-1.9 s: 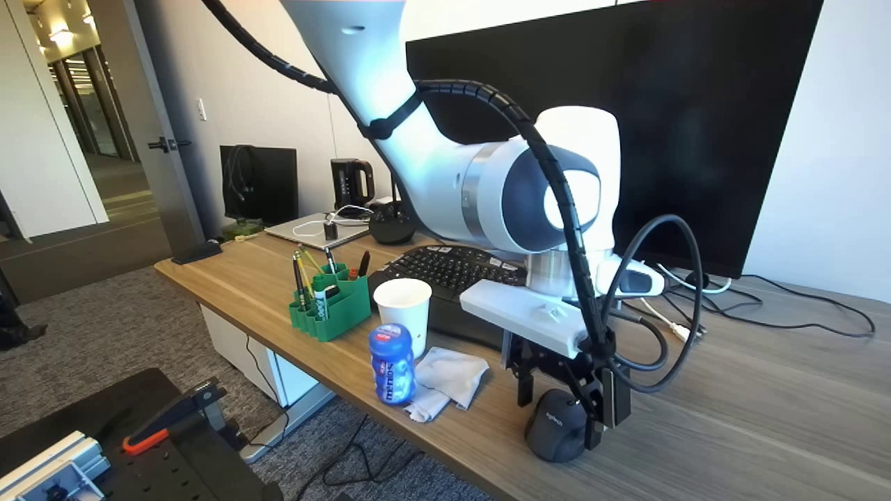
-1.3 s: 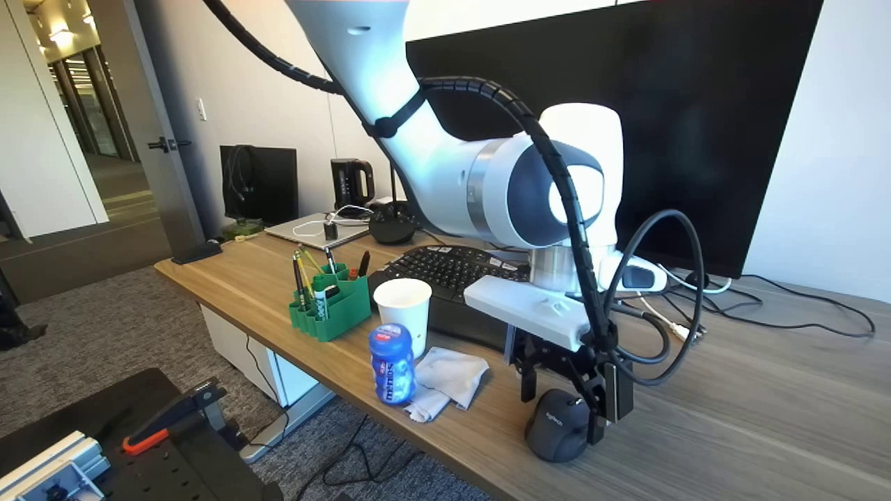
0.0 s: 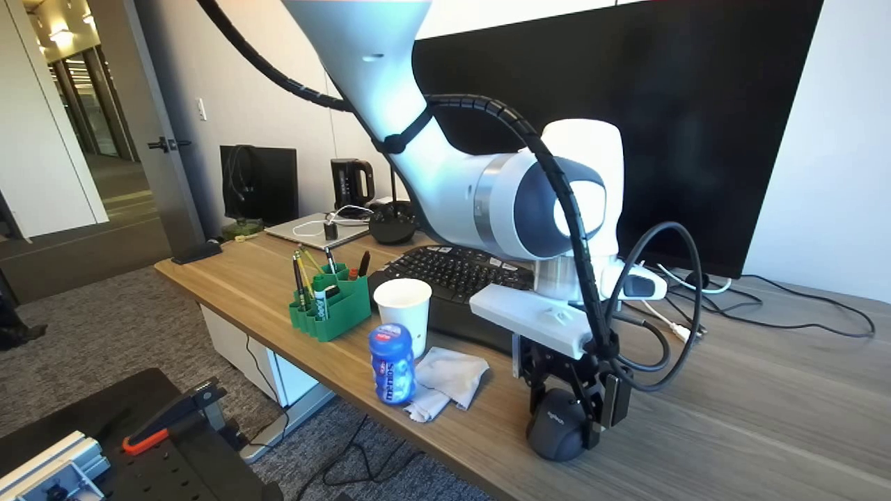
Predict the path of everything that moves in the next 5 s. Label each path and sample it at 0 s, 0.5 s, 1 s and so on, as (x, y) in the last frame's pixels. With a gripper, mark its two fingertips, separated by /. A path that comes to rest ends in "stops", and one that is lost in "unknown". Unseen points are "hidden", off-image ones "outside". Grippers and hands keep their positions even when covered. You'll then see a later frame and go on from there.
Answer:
dark gray computer mouse: (558, 424) (558, 424) (559, 424) (561, 417) (560, 394) (558, 372) (532, 363) (511, 360) (491, 360) (484, 363) (478, 365)
gripper: (587, 444)/(538, 414) (588, 443)/(539, 413) (588, 443)/(539, 413) (594, 438)/(544, 408) (600, 415)/(549, 387) (591, 391)/(538, 367) (564, 378)/(513, 359) (540, 375)/(492, 358) (520, 373)/(472, 360) (512, 371)/(463, 362) (506, 373)/(457, 365)

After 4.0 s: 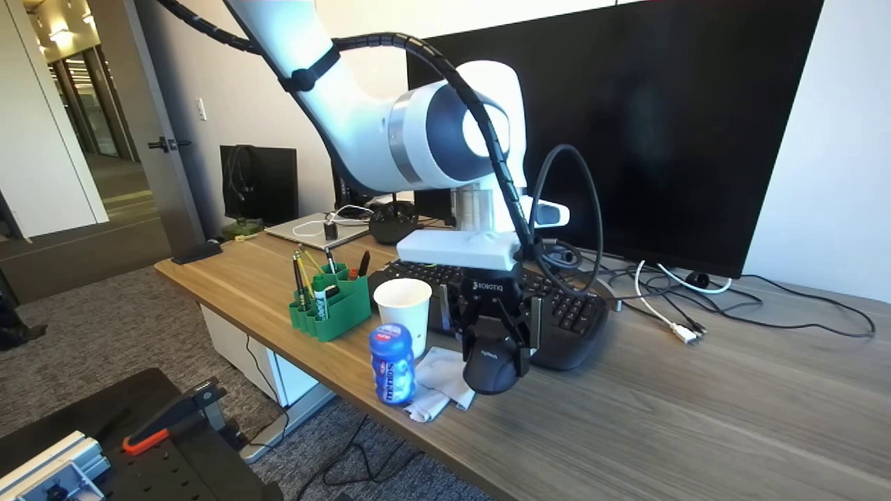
dark gray computer mouse: (491, 360) (484, 363) (478, 365) (476, 367) (477, 373) (483, 392) (491, 418) (496, 423) stops
gripper: (520, 373)/(472, 360) (512, 371)/(463, 362) (506, 373)/(457, 365) (503, 375)/(454, 367) (503, 378)/(454, 370) (512, 398)/(461, 388) (519, 430)/(468, 417) (524, 430)/(473, 417) (533, 429)/(470, 413) (537, 425)/(473, 409) (539, 402)/(474, 385)

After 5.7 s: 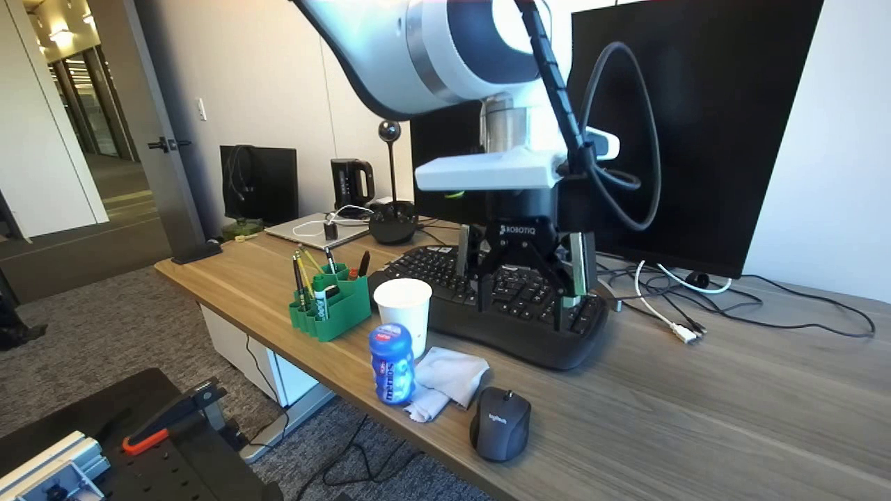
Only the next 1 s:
gripper: (557, 330)/(487, 313) (579, 267)/(498, 254) (577, 265)/(495, 252)

